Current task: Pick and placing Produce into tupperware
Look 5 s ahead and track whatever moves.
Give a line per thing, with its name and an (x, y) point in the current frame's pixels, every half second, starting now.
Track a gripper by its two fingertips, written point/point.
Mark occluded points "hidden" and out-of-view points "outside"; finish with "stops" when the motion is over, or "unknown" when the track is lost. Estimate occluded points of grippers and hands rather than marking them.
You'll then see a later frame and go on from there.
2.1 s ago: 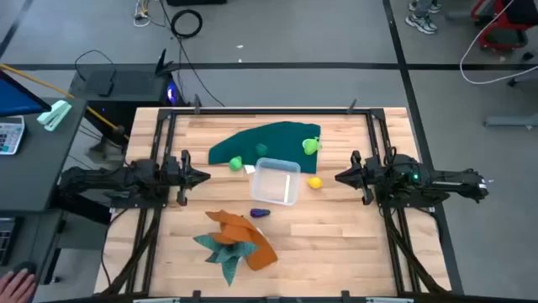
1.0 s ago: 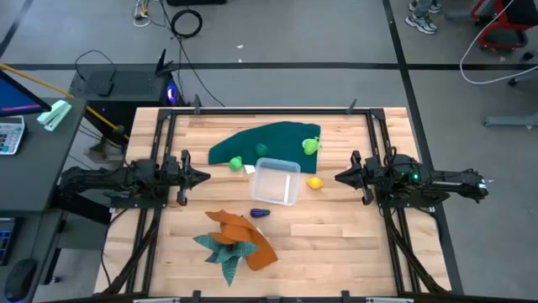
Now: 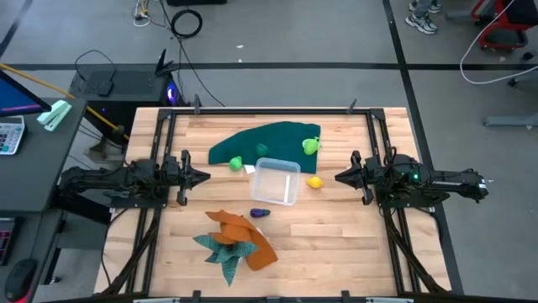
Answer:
robot's left gripper: (210, 176)/(210, 177) (210, 176)/(210, 177) (210, 176)/(210, 177) (210, 176)/(210, 177) (210, 176)/(210, 176) (210, 175)/(210, 176) (210, 171)/(210, 171) (209, 165)/(209, 165) (206, 157)/(206, 157) (199, 142)/(199, 143) (191, 132)/(192, 133)
robot's right gripper: (335, 178)/(335, 178) (335, 178)/(335, 178) (335, 178)/(335, 178) (335, 178)/(335, 178) (335, 178)/(335, 178) (335, 168)/(335, 168) (338, 153)/(338, 153) (340, 149)/(340, 149) (340, 148)/(340, 148) (342, 145)/(342, 145) (346, 140)/(346, 140)

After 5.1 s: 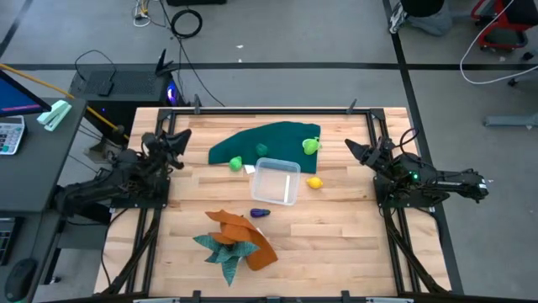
robot's left gripper: (190, 130)/(191, 131) (206, 137)/(206, 138) (209, 141)/(210, 142) (211, 133)/(212, 134) (226, 115)/(227, 117) (242, 120)/(242, 121) (246, 122)/(247, 123) stops
robot's right gripper: (346, 140)/(346, 140) (345, 137)/(345, 136) (326, 132)/(326, 132) (328, 126)/(328, 126) (315, 142)/(315, 142) (305, 155)/(306, 155) (310, 168)/(311, 164) (313, 173)/(315, 160) (314, 182)/(318, 169) (311, 189)/(314, 173) (311, 191)/(314, 174)

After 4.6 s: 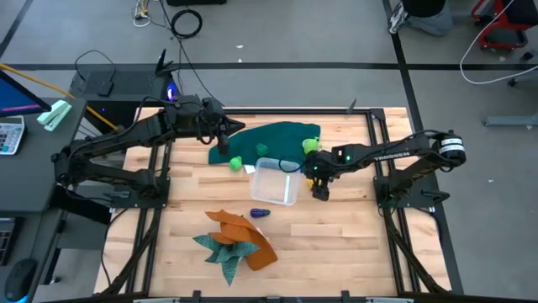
yellow lemon: (314, 183) (314, 183) (314, 183) hidden hidden hidden hidden (298, 174) hidden hidden hidden
robot's right gripper: (311, 190)/(314, 173) (311, 191)/(314, 175) (311, 193)/(313, 177) (312, 191)/(314, 179) (312, 189)/(313, 181) (318, 186)/(319, 178) (324, 187)/(325, 179) (301, 181)/(301, 173) (287, 183)/(287, 175) (279, 182)/(280, 174) (277, 185)/(278, 178)

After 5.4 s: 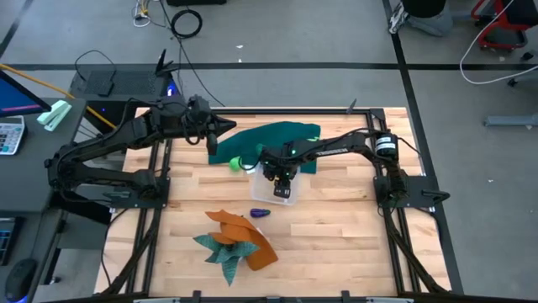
robot's right gripper: (278, 188)/(279, 181) (279, 187)/(281, 180) (280, 187)/(282, 179) (282, 187)/(284, 176) (288, 176)/(291, 165) (313, 163)/(318, 152) (328, 172)/(330, 160) (319, 159)/(321, 148) (310, 150)/(310, 140) (313, 152)/(312, 142) (313, 150)/(311, 136)

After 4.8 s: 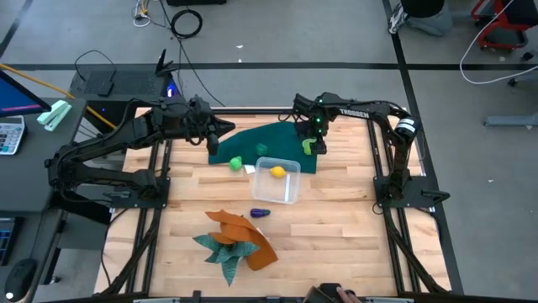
light green pear: (311, 146) (311, 146) (311, 146) (310, 146) (310, 146) (304, 144) (297, 143) (290, 150) (288, 173) (275, 177) hidden
robot's right gripper: (314, 150)/(312, 137) (312, 151)/(311, 137) (311, 155)/(310, 141) (310, 152)/(310, 144) (310, 151)/(310, 144) (309, 148)/(309, 140) (300, 147)/(299, 139) (293, 158)/(292, 149) (290, 179)/(288, 169) (276, 182)/(274, 172) (280, 184)/(279, 174)

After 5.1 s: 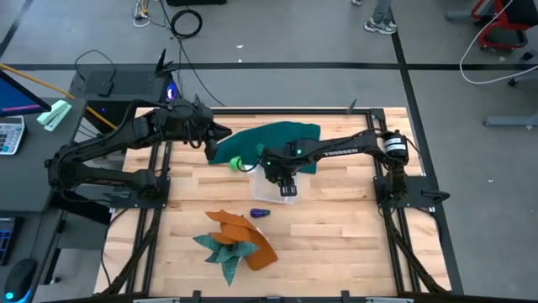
robot's left gripper: (231, 130)/(232, 132) (231, 130)/(232, 132) (231, 130)/(232, 132) (231, 130)/(232, 132) (231, 130)/(232, 133) (233, 136)/(235, 138) (235, 147)/(242, 149) (235, 139)/(245, 141) (232, 149)/(245, 153) (227, 154)/(244, 161) (227, 152)/(245, 159)
robot's right gripper: (280, 183)/(279, 173) (280, 183)/(279, 173) (280, 185)/(279, 173) (283, 184)/(282, 170) (287, 160)/(289, 145) (299, 136)/(306, 122) (300, 137)/(307, 123) (305, 138)/(313, 120) (308, 140)/(315, 122) (309, 148)/(316, 130) (307, 147)/(314, 129)

